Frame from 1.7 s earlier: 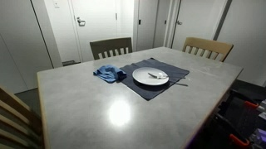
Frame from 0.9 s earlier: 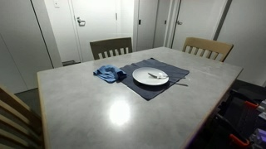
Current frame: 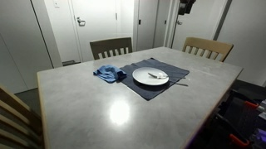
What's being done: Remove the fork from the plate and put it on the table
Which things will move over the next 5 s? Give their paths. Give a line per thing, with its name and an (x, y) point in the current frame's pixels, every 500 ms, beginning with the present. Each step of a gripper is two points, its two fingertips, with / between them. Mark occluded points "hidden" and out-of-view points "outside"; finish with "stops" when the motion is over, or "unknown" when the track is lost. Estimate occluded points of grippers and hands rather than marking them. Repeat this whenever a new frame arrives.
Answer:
gripper: (187, 13)/(182, 14) (175, 25)/(172, 27) (168, 35)/(167, 37) (167, 33)/(167, 36) (164, 35)/(165, 40) (163, 41)/(165, 47) (159, 43)/(162, 50) (155, 46)/(159, 52) (155, 46)/(158, 52) (157, 49)/(159, 56) (160, 58)/(162, 65)

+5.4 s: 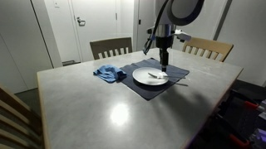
gripper: (161, 64)/(164, 71) (166, 68)/(168, 75) (170, 72)/(173, 80) (173, 71)/(174, 80) (172, 72)/(173, 80) (171, 72)/(173, 80) (169, 75)/(170, 82) (169, 79)/(170, 83) stops

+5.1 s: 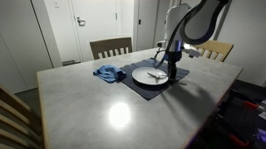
silver fork: (166, 76) (166, 76) (166, 77) (166, 77) (167, 77) (167, 77) (169, 77) (172, 73) (175, 70) (171, 69) (167, 67)
gripper: (169, 78)/(170, 83) (170, 80)/(170, 81) (171, 78)/(172, 82) (174, 76)/(175, 82) (175, 79)/(176, 83) (176, 81)/(177, 83) (179, 81)/(179, 82) (181, 78)/(180, 80) (183, 75)/(182, 76) (179, 71)/(178, 72) (175, 70)/(174, 70)

